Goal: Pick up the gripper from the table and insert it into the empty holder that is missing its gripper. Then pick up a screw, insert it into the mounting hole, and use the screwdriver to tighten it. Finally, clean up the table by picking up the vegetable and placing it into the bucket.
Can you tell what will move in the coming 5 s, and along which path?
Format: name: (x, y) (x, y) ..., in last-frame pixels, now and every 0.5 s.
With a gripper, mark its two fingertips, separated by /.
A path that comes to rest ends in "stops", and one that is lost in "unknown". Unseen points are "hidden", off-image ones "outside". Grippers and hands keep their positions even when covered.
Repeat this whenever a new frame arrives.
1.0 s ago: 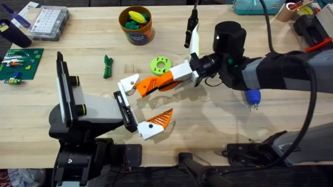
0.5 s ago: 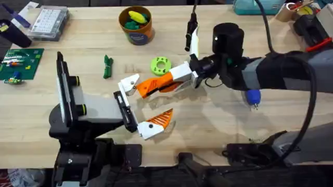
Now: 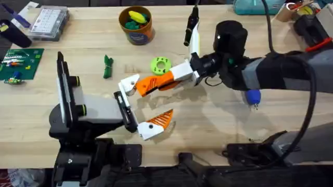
orange gripper finger: (147, 85) (147, 85) (149, 87) (147, 87) (145, 87) (144, 86) (142, 84) (138, 82) (136, 81) stops
robot's left gripper: (159, 84)/(173, 110) (159, 84)/(173, 111) (159, 84)/(173, 111) (159, 84)/(173, 111) (159, 84)/(173, 111) (159, 84)/(173, 110) (157, 83)/(172, 108) (156, 81)/(171, 106) (154, 79)/(170, 103) (152, 78)/(169, 101) (152, 78)/(168, 100)
robot's right gripper: (158, 86)/(158, 86) (159, 86)/(159, 86) (160, 88)/(160, 88) (159, 88)/(159, 88) (156, 86)/(156, 86) (155, 87)/(155, 87) (149, 85)/(149, 85) (143, 82)/(143, 82) (140, 81)/(140, 81) (137, 79)/(137, 79) (137, 79)/(137, 79)

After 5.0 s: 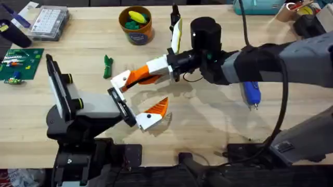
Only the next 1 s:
orange gripper finger: (135, 79) (137, 81) (142, 83)
robot's left gripper: (152, 78)/(168, 100) (153, 78)/(169, 102) (158, 83)/(172, 109)
robot's right gripper: (137, 79)/(137, 79) (131, 77)/(138, 85) (134, 69)/(144, 81)

